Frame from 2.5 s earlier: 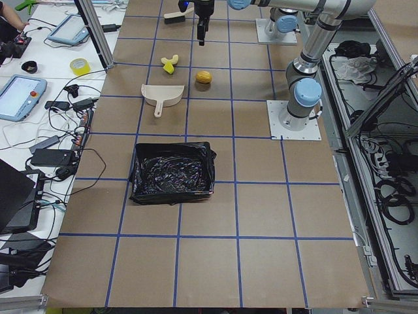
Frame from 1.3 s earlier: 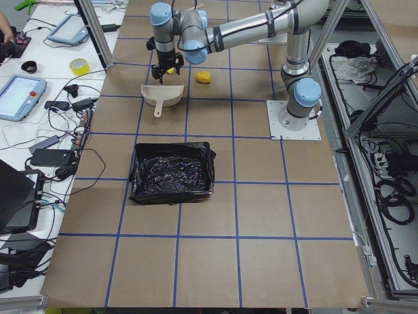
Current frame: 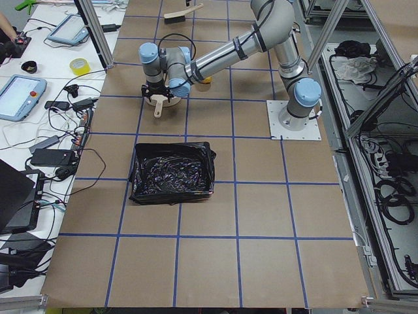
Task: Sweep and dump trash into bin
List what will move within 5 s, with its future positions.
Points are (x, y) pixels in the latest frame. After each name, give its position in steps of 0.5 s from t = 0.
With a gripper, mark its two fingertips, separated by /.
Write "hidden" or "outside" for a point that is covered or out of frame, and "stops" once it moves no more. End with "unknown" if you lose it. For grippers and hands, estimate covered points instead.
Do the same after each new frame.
hand brush with black bristles: (181, 14) (181, 14) (181, 14) (181, 14) (178, 12) (174, 13) (171, 23) (173, 34) (175, 45) (176, 54) (177, 60)
robot's left gripper: (152, 101)/(169, 102) (154, 105)/(171, 104) (154, 107)/(170, 106) (155, 109)/(168, 108) (161, 110)/(163, 110) (162, 110)/(164, 110) (162, 109)/(164, 109) (164, 108)/(166, 108) stops
robot's right gripper: (188, 8)/(182, 1) (190, 12)/(185, 6) (193, 15)/(189, 9) (195, 14)/(193, 12) (193, 12)/(191, 10) (187, 15)/(187, 12) (185, 26)/(185, 23) (186, 37)/(187, 35) (189, 48)/(190, 46) (187, 60)/(188, 58) (185, 67)/(186, 65)

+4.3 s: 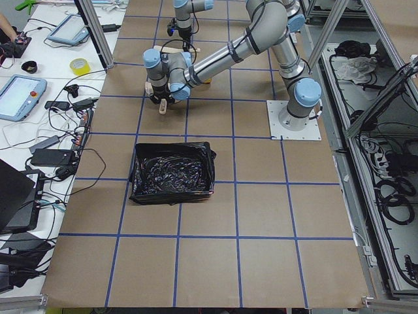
beige dustpan: (165, 94) (165, 94) (166, 94) (167, 94) (171, 95) (175, 95) (179, 96) (186, 98) (191, 99) stops
hand brush with black bristles: (176, 52) (176, 58) (177, 64) (178, 68) (177, 62) (177, 56) (178, 51) (193, 54) (201, 55) hidden hidden
robot's left gripper: (166, 107)/(167, 107) (166, 107)/(168, 107) (166, 107)/(168, 107) (166, 107)/(168, 107) (166, 106)/(167, 106) (169, 108)/(171, 108) (178, 109)/(180, 109) (188, 112)/(190, 112) (193, 113)/(195, 113) stops
robot's right gripper: (188, 56)/(189, 54) (185, 66)/(186, 63) (185, 71)/(187, 69) (185, 81)/(186, 79) (186, 83)/(189, 81) (187, 71)/(189, 68) (192, 56)/(193, 53) (207, 55)/(209, 52) (220, 66)/(222, 63) (224, 72)/(225, 69) (220, 77)/(222, 74)

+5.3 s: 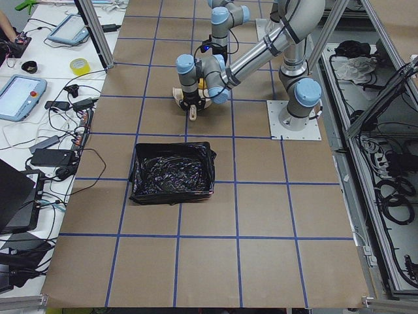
hand brush with black bristles: hidden hidden hidden hidden hidden hidden hidden hidden (195, 77) (195, 77) (189, 61)
robot's right gripper: (219, 80)/(221, 78) (217, 84)/(220, 82) (212, 91)/(215, 89) (218, 84)/(221, 82) (221, 75)/(223, 72) (219, 69)/(219, 66) (216, 71)/(216, 68) (211, 79)/(211, 76) (210, 87)/(211, 84) (211, 87)/(212, 84) (210, 75)/(210, 72)

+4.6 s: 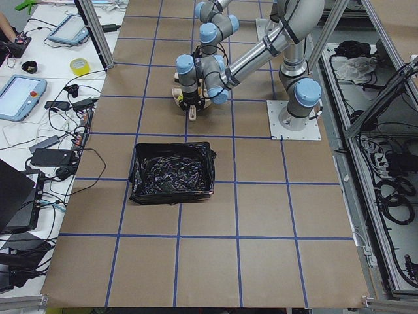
beige dustpan: (193, 99) (189, 101) (186, 102) (183, 105) (185, 118) (187, 131) (189, 147) (191, 165) (187, 173) (178, 171) (171, 167)
hand brush with black bristles: (195, 77) (188, 56) (180, 35) (174, 18) (175, 16) stops
yellow sponge piece: (183, 97) (180, 99) (176, 101) (174, 106) (175, 120) (175, 134) (176, 149) (176, 164) (174, 174) (169, 178) (165, 180)
pale yellow curved peel: hidden hidden hidden (176, 99) (176, 112) (176, 125) (176, 140) (177, 156) (177, 165) hidden hidden
robot's left gripper: (194, 113)/(195, 113) (193, 114)/(195, 114) (190, 116)/(192, 116) (186, 116)/(188, 116) (185, 123)/(187, 122) (191, 147)/(193, 146) (201, 174)/(203, 173) (202, 192)/(205, 192) (192, 189)/(194, 189) (179, 182)/(181, 181) (169, 177)/(172, 177)
robot's right gripper: (212, 86)/(213, 82) (208, 70)/(208, 67) (194, 40)/(195, 37) (188, 20)/(188, 17) (189, 13)/(189, 11) (190, 15)/(189, 13) (190, 16)/(190, 14) (191, 17)/(191, 15) (190, 19)/(191, 13) (188, 15)/(189, 7) (187, 4)/outside

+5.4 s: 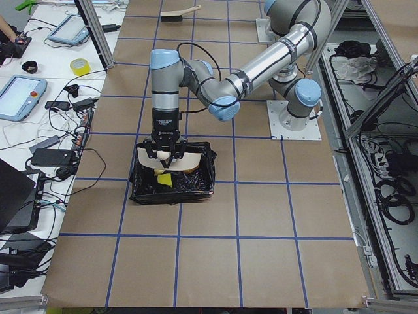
beige dustpan: (168, 160) (168, 138) (167, 123) (165, 109) (163, 95) (163, 94) (164, 95) (164, 92) stops
robot's left gripper: (165, 170)/(168, 170) (165, 153)/(168, 153) (168, 126)/(171, 126) (165, 114)/(167, 114) (160, 109)/(162, 109) (161, 109)/(162, 109) (161, 110)/(163, 110) (158, 102)/(165, 102) (161, 86)/(169, 85) (161, 86)/(170, 85) (156, 100)/(171, 97)

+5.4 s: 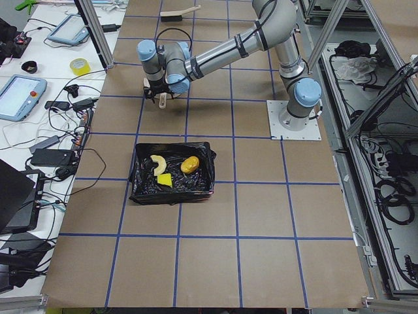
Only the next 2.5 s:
robot's left gripper: (155, 102)/(172, 98) (159, 89)/(176, 82) (169, 72)/(182, 61) (183, 64)/(189, 51) (194, 55)/(197, 42) (195, 54)/(198, 41)

